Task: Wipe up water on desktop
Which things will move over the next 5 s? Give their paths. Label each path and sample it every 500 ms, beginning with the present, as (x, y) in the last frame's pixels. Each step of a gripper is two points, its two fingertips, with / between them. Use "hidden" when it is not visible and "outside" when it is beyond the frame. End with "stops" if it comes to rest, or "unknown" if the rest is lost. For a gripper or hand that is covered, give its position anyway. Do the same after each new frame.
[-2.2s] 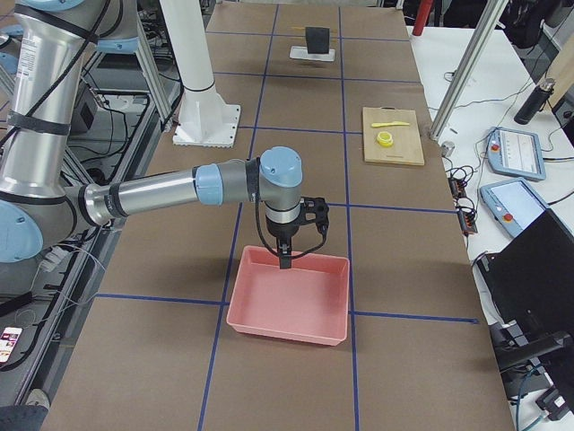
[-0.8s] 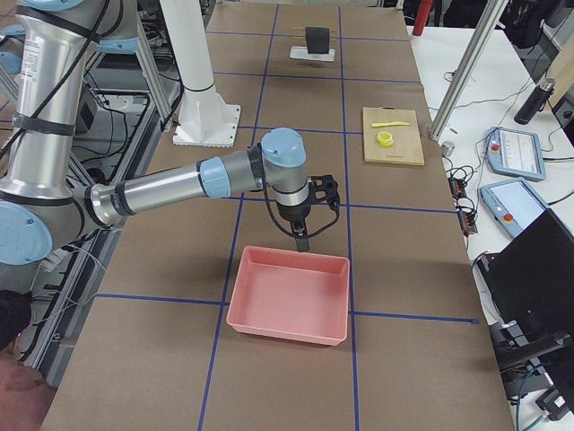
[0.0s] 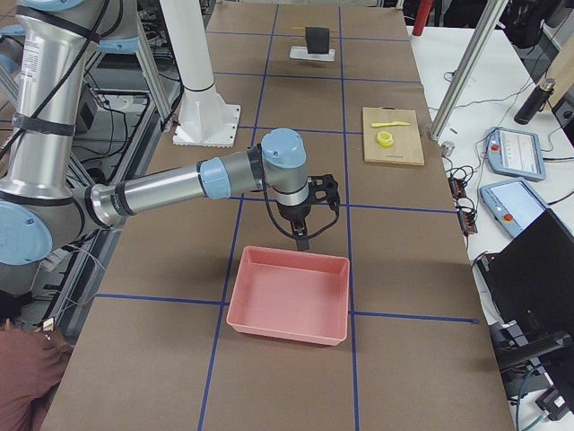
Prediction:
dark grey cloth: (317, 40) (317, 40) (317, 40) (317, 40) (318, 40) (318, 40) (318, 40) (321, 36) (332, 33) (345, 31) (344, 48)
left gripper: (303, 251)/(303, 247) (303, 250)/(303, 246) (302, 250)/(302, 246) (302, 250)/(302, 246) (302, 250)/(302, 246) (302, 251)/(302, 247) (302, 251)/(302, 248) (307, 247)/(307, 243) (320, 223)/(321, 219) (336, 194)/(337, 191) (335, 167)/(337, 163)
right gripper: outside outside outside (322, 28)/(322, 25) (322, 28)/(322, 25) (322, 28)/(322, 26) (322, 28)/(322, 26) (325, 23)/(325, 21) (335, 19)/(335, 17) (347, 16)/(347, 14) (345, 32)/(345, 30)

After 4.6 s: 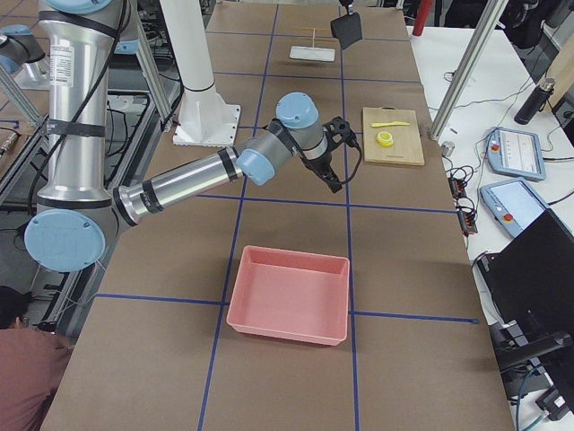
dark grey cloth: (346, 31) (343, 50) (340, 69) (335, 79) (328, 80) (321, 81) (317, 82) (317, 82) (315, 84) (310, 95) (310, 116)
left gripper: (337, 191)/(338, 188) (335, 164)/(336, 161) (333, 137)/(335, 133) (330, 121)/(331, 118) (326, 116)/(327, 112) (321, 110)/(322, 107) (319, 107)/(320, 104) (318, 107)/(319, 103) (317, 105)/(318, 102) (318, 106)/(319, 103) (321, 115)/(322, 112)
right gripper: (348, 15)/(348, 13) (345, 34)/(345, 32) (341, 53)/(341, 50) (335, 63)/(335, 60) (326, 64)/(326, 62) (318, 66)/(318, 63) (313, 67)/(313, 64) (312, 67)/(312, 64) (312, 68)/(312, 65) (314, 71)/(314, 66) (319, 67)/(319, 62)

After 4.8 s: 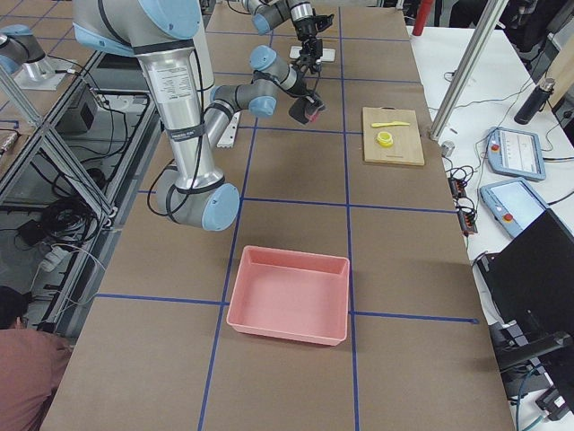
dark grey cloth: (307, 109) (317, 129) (323, 148) (320, 167) (317, 185) (312, 178) (307, 161) (303, 143) (305, 160) (306, 177) (308, 172)
left gripper: (319, 108)/(320, 105) (325, 127)/(326, 125) (327, 147)/(328, 144) (322, 165)/(323, 163) (318, 184)/(319, 181) (310, 176)/(311, 173) (303, 157)/(304, 154) (299, 138)/(299, 135) (297, 162)/(298, 159) (296, 186)/(297, 183) (297, 180)/(298, 177)
right gripper: (316, 73)/(316, 67) (326, 56)/(326, 51) (333, 45)/(333, 40) outside outside outside outside outside outside outside outside

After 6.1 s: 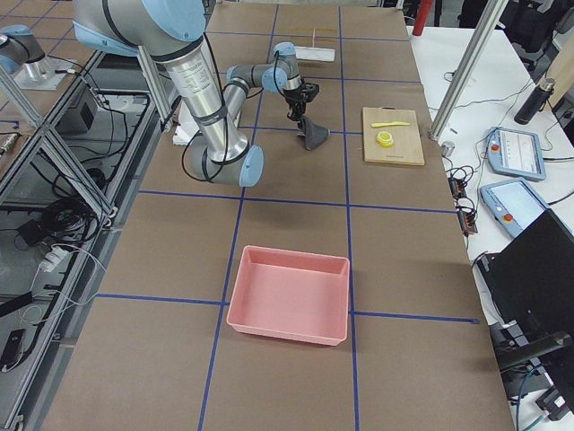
dark grey cloth: (312, 133) (306, 138) (293, 159) (286, 175) (289, 175) (293, 177) (296, 193) (300, 210) (299, 228) (288, 252) (276, 275)
left gripper: (300, 127)/(301, 125) (294, 139)/(295, 137) (281, 165)/(283, 163) (275, 179)/(277, 176) (280, 175)/(282, 172) (285, 171)/(286, 169) (289, 190)/(289, 187) (292, 208)/(293, 205) (290, 227)/(290, 223) (271, 245)/(271, 239) (251, 263)/(251, 255)

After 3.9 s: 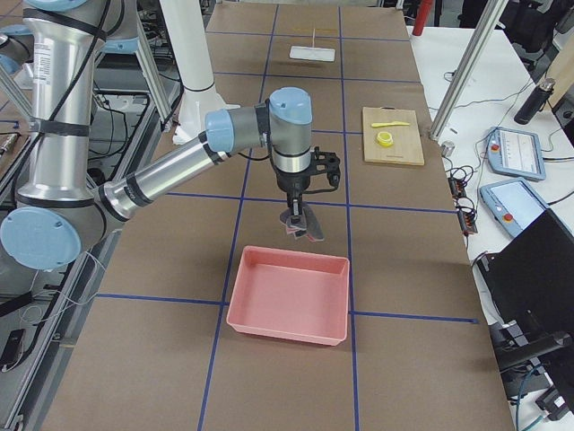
dark grey cloth: (302, 222) (291, 245) (280, 269) (271, 286) stops
left gripper: (295, 222)/(295, 218) (276, 240)/(276, 234) (257, 258)/(257, 251) (246, 275)/(246, 267) (262, 292)/(262, 283) (270, 295)/(270, 287) (269, 295)/(269, 287) (268, 301)/(268, 293) (269, 301)/(269, 293) (274, 297)/(274, 289) (278, 292)/(278, 285)

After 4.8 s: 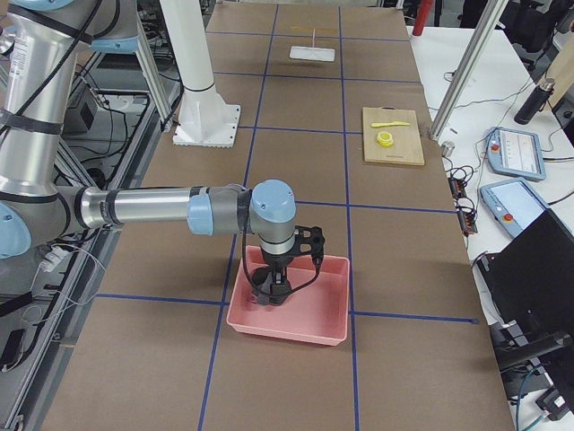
left gripper: (278, 294)/(278, 286) (279, 290)/(279, 283) (280, 286)/(280, 280) (281, 283)/(281, 277) stops

